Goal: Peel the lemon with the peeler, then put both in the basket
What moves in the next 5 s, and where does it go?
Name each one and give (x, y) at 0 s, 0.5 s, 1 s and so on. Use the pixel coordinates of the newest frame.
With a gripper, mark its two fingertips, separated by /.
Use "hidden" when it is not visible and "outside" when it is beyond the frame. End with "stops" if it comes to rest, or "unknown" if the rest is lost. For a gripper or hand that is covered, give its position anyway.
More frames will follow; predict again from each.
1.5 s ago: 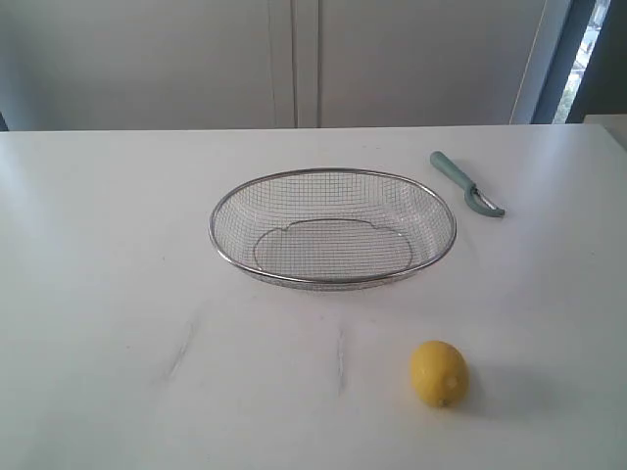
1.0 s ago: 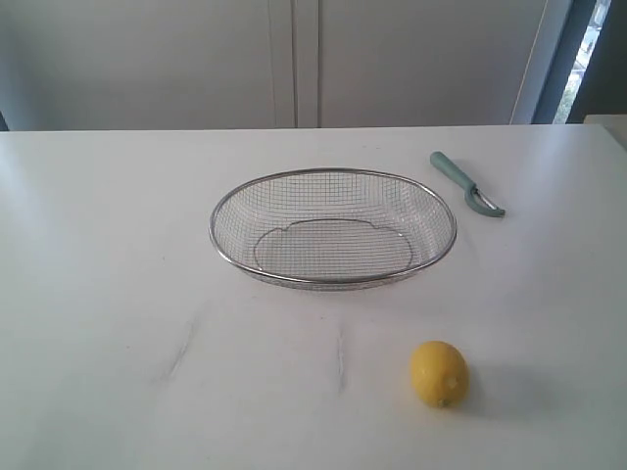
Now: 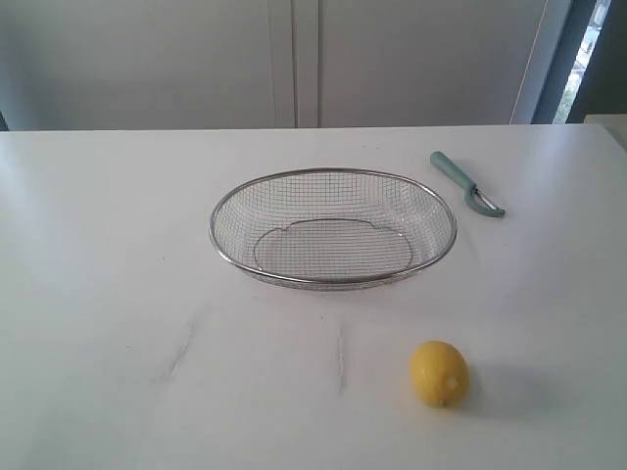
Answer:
teal peeler: (467, 184) (467, 184) (467, 184) (467, 184) (467, 184) (467, 184) (467, 184) (460, 189) (452, 194) stops
robot's right gripper: outside outside outside (511, 89)/(511, 89) (503, 129)/(503, 129) (464, 128)/(467, 128) (457, 149)/(457, 149) (443, 167)/(443, 167) (430, 179)/(430, 179) (459, 167)/(459, 167) (455, 191)/(456, 191)

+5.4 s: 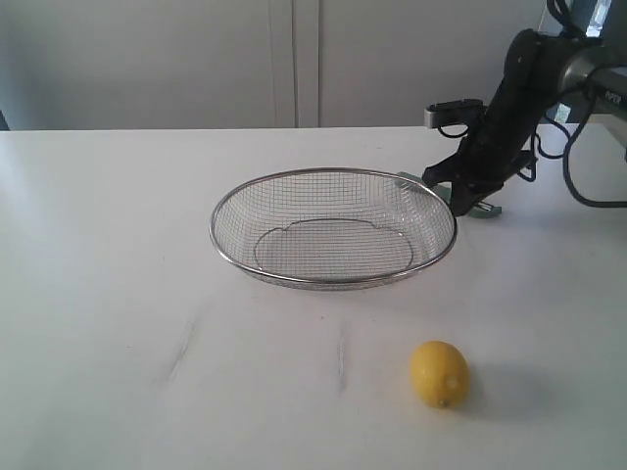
teal peeler: (450, 195) (449, 195) (449, 192) (444, 183) (439, 180) stops
robot's right gripper: (455, 211)/(455, 211) (451, 216)/(451, 216) (477, 213)/(477, 213) (483, 190)/(483, 190) (476, 166)/(476, 166) (396, 139)/(427, 144) (401, 160)/(434, 169) (404, 176)/(436, 187) (409, 182)/(438, 191) (420, 192)/(450, 197) (418, 187)/(447, 190)

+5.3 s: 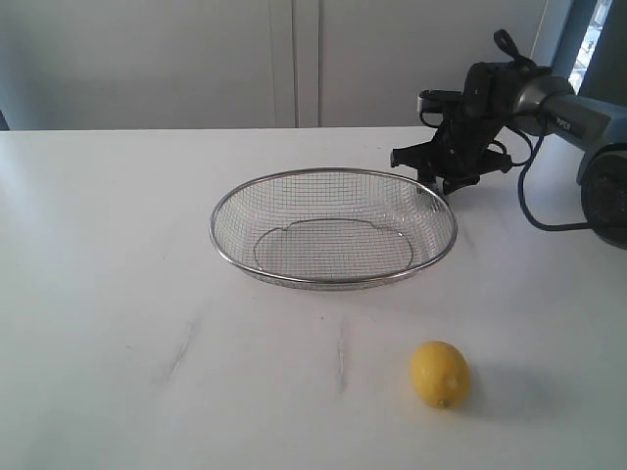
teal peeler: (438, 180) (474, 135) (519, 175) (557, 214) (562, 239) stops
robot's right gripper: (419, 189)/(444, 191) (449, 145)/(468, 145) (510, 127)/(535, 124) (592, 267)/(618, 251) (595, 297)/(621, 280) stops

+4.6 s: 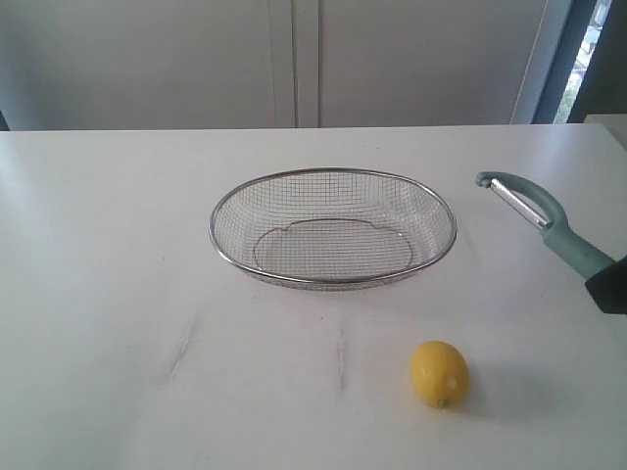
robot's left gripper: outside outside outside (3, 315)/(8, 317) (237, 355)/(240, 359) (415, 334)/(420, 337) (416, 348)/(450, 357) (403, 356)/(496, 370) (408, 362)/(496, 375) (407, 370)/(492, 383) (409, 371)/(490, 384)

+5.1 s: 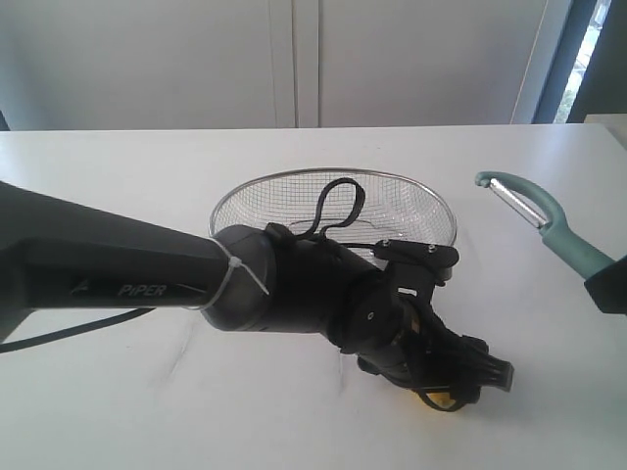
yellow lemon: (438, 375) (419, 373) (249, 316) (92, 305) (106, 300) (137, 284) (164, 287) (167, 280) (215, 350) (230, 216) (230, 204)
teal peeler: (562, 239) (562, 239) (562, 239) (562, 239) (563, 239) (563, 229) (561, 174) (556, 92) (560, 86) (512, 202) (416, 291)
robot's left gripper: (411, 372)/(487, 384) (404, 360)/(473, 390) (256, 295)/(303, 363) (50, 265)/(88, 344) (117, 258)/(145, 341) (135, 236)/(166, 319) (175, 261)/(201, 339) (162, 251)/(201, 316) (230, 319)/(249, 402) (257, 198)/(260, 263) (254, 184)/(262, 247)
robot's right gripper: (593, 297)/(619, 280) (593, 297)/(619, 280) (593, 297)/(619, 280) (593, 297)/(619, 280) (593, 297)/(619, 280) (595, 297)/(621, 280) (565, 211)/(593, 198) (548, 133)/(578, 127) (548, 128)/(579, 124) (501, 226)/(528, 228) (404, 312)/(423, 322)

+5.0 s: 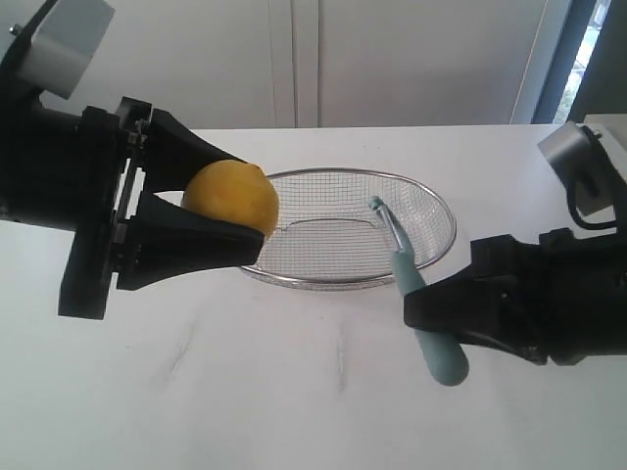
yellow lemon: (230, 204) (232, 207) (225, 201) (229, 214) (230, 217) (233, 224) (237, 236) stops
teal peeler: (416, 291) (357, 304) (319, 317) (302, 323) (292, 330) (284, 340) (286, 337) (289, 333) (316, 281) (378, 238) (451, 248)
robot's left gripper: (254, 184)/(262, 247) (256, 186)/(261, 252) (243, 176)/(258, 237) (246, 200)/(261, 256) (245, 200)/(261, 256) (249, 210)/(264, 264) (252, 222)/(266, 275) (251, 222)/(266, 273) (250, 223)/(265, 275) (250, 223)/(265, 276) (246, 208)/(260, 264)
robot's right gripper: (404, 312)/(423, 322) (341, 327)/(361, 337) (297, 341)/(319, 354) (279, 342)/(301, 357) (273, 347)/(295, 361) (266, 356)/(288, 370) (268, 354)/(290, 367) (271, 349)/(293, 362) (288, 307)/(311, 319) (365, 251)/(388, 259) (423, 300)/(451, 304)

